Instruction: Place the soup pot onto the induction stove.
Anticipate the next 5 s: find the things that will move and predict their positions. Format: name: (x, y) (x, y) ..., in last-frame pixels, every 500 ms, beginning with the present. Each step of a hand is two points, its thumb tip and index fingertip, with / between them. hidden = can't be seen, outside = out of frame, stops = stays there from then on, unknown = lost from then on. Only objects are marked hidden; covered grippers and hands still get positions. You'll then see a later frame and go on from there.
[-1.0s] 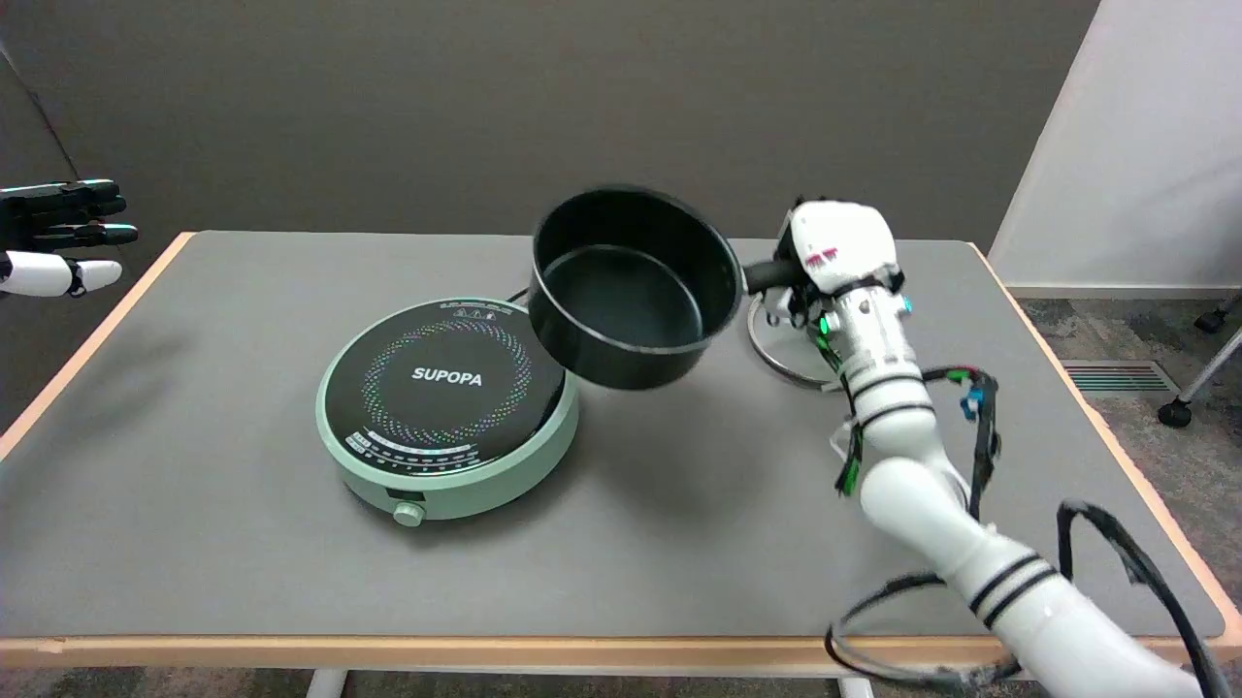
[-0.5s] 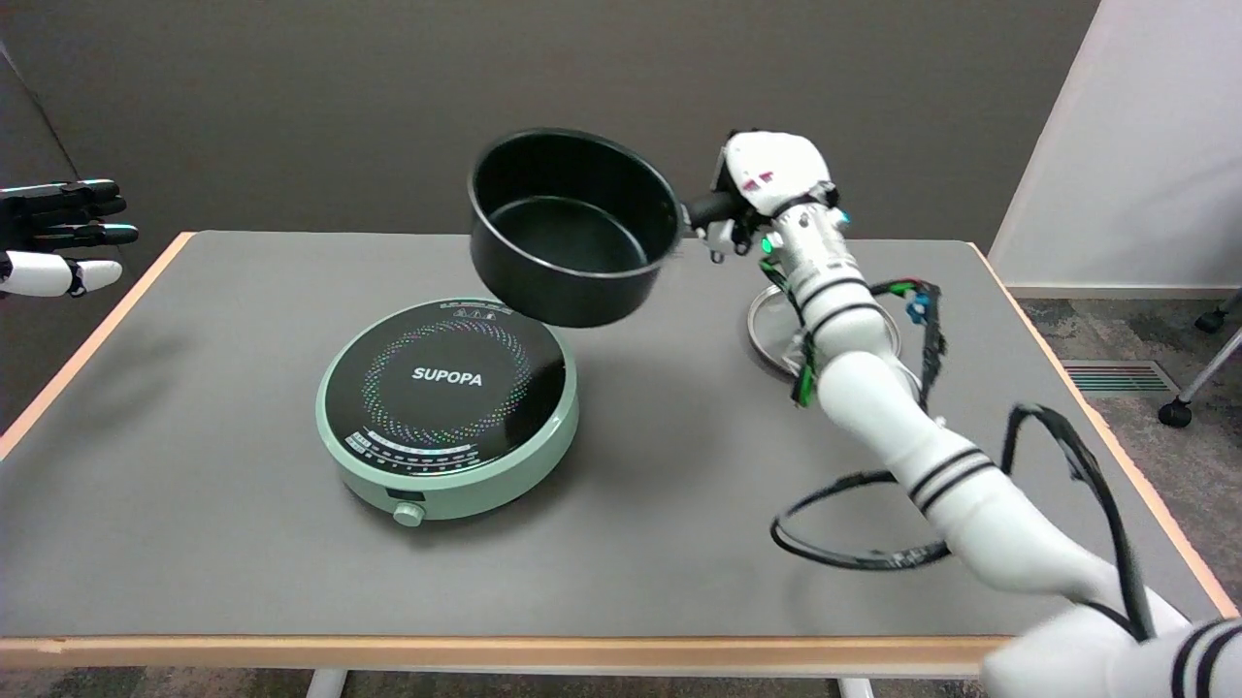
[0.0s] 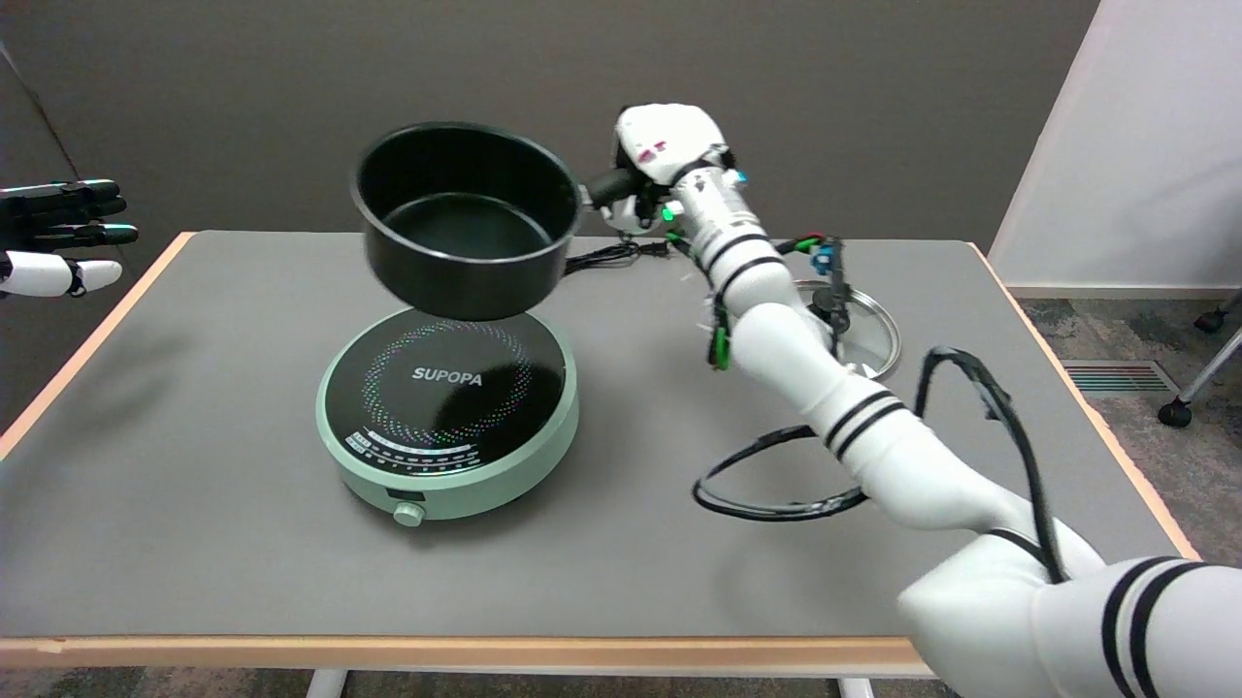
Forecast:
black soup pot with handle: (475, 219) (393, 248) (386, 280) (413, 315) (426, 332) (432, 342) stops
right robot hand: (615, 213)/(625, 182) (546, 229)/(552, 198) (541, 257)/(545, 226) (564, 290)/(566, 261) (573, 303)/(574, 275) (578, 312)/(578, 283) (577, 319)/(578, 283) (573, 326)/(572, 266) (569, 340)/(567, 229) (582, 351)/(555, 180) (623, 339)/(596, 132)

